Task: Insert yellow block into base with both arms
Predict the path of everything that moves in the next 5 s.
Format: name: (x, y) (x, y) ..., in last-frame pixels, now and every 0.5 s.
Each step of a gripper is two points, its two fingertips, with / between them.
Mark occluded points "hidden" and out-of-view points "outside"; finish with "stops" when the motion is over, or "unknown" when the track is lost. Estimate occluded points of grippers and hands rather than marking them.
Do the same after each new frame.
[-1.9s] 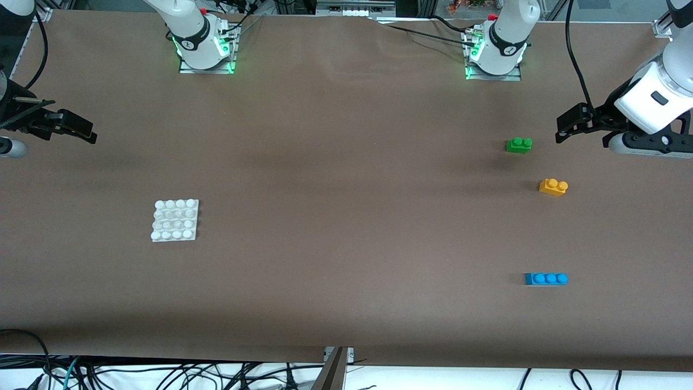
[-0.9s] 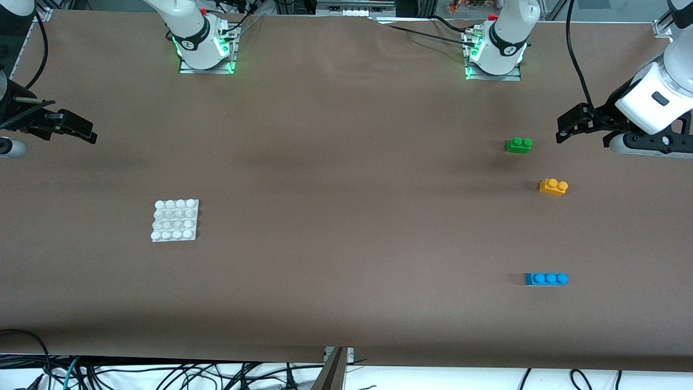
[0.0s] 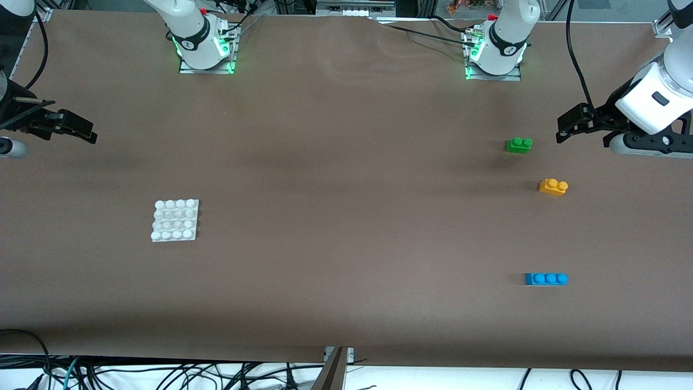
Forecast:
robot's right gripper: (51, 136)/(93, 139) (50, 136)/(92, 139) (50, 136)/(92, 139) (51, 136)/(92, 139) (61, 141)/(101, 145) (105, 189)/(137, 194) (120, 214)/(146, 221) (137, 215)/(160, 219) (145, 213)/(167, 217) (148, 212)/(169, 216) (153, 213)/(171, 216)

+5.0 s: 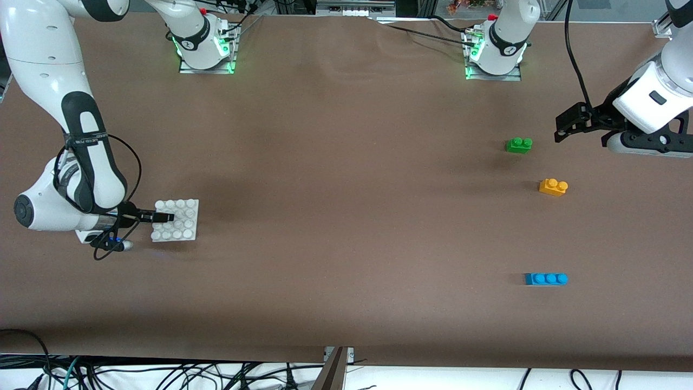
white studded base plate: (175, 220) (181, 220) (194, 220) (215, 218) (240, 217) (264, 217) (289, 215) (309, 213) (330, 209) (351, 205) (365, 200)
robot's right gripper: (154, 213)/(171, 216) (160, 214)/(177, 216) (173, 214)/(191, 216) (193, 213)/(212, 215) (219, 211)/(238, 213) (241, 210)/(261, 213) (267, 209)/(287, 211) (288, 210)/(309, 210) (312, 206)/(333, 206) (329, 203)/(350, 202) (343, 199)/(365, 197)

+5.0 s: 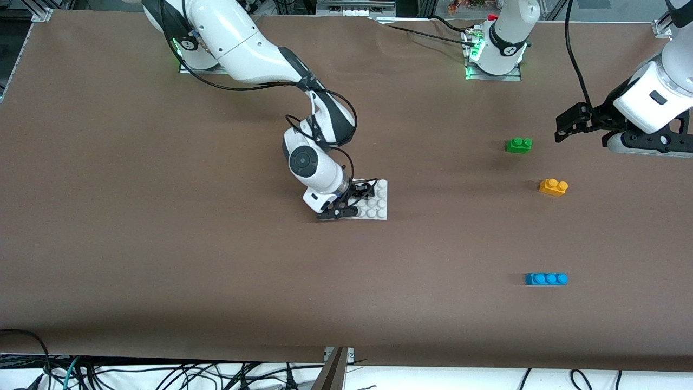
white studded base plate: (366, 199) (374, 197) (376, 199) (379, 202) stops
robot's left gripper: (558, 138)/(601, 141) (558, 138)/(600, 141) (557, 139)/(600, 142) (557, 140)/(600, 143) (557, 142)/(599, 145) (539, 171)/(576, 172) (552, 182)/(586, 181) (558, 184)/(592, 183) (572, 146)/(612, 147) (565, 151)/(602, 151) (565, 182)/(598, 183)
robot's right gripper: (344, 199)/(365, 197) (350, 200)/(375, 197) (349, 206)/(376, 203) (326, 213)/(353, 211) (256, 217)/(285, 218) (183, 224)/(214, 226) (115, 203)/(151, 206) (60, 140)/(100, 145) (43, 117)/(84, 124) (49, 127)/(89, 133) (50, 128)/(90, 134)

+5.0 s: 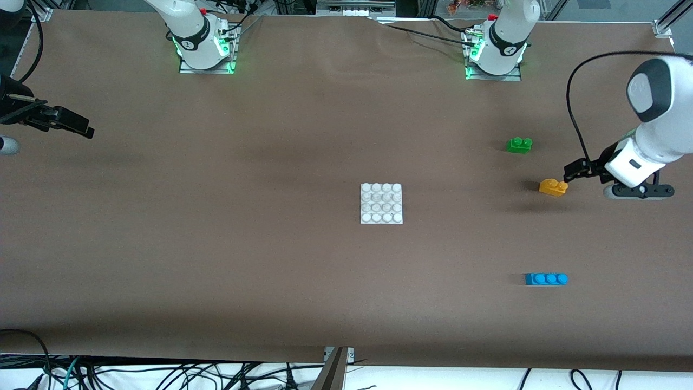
yellow block: (553, 187) (553, 187) (553, 187) (553, 187) (553, 188) (539, 188) (494, 186) (448, 184) hidden hidden hidden
robot's left gripper: (566, 180)/(599, 180) (554, 187)/(583, 189) (543, 183)/(571, 186) (541, 181)/(568, 185) (540, 181)/(564, 185) (549, 185)/(568, 188) (529, 187)/(551, 192) (445, 179)/(467, 179) (385, 181)/(406, 179) (371, 186)/(390, 182) (371, 190)/(391, 187)

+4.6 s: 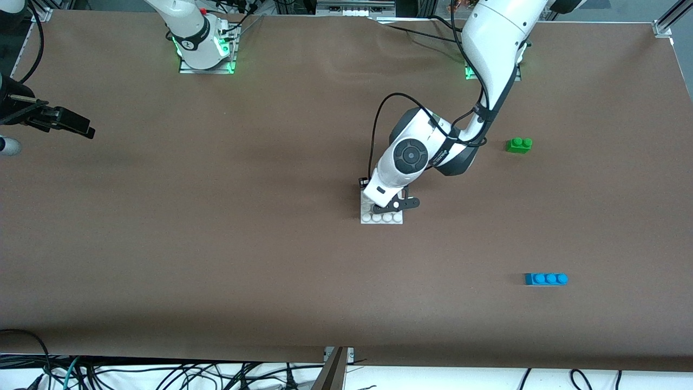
robot's left gripper: (368, 186)/(388, 183) (372, 191)/(392, 188) (372, 191)/(392, 188) (371, 191)/(391, 189) (371, 191)/(391, 189) (371, 191)/(391, 188) (371, 191)/(391, 188) (370, 189)/(390, 187) (365, 184)/(385, 182) (364, 191)/(392, 188) (396, 186)/(428, 181)

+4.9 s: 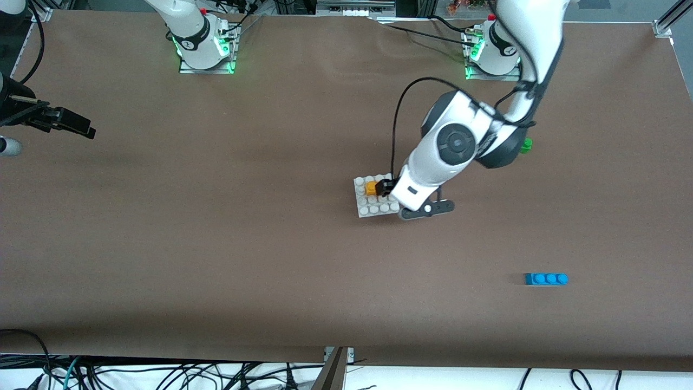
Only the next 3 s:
robot's left gripper: (385, 192)/(415, 187) (455, 162)/(491, 163) (548, 139)/(590, 146) (565, 134)/(609, 138) (583, 133)/(627, 133) (577, 133)/(621, 133) (577, 133)/(621, 134)

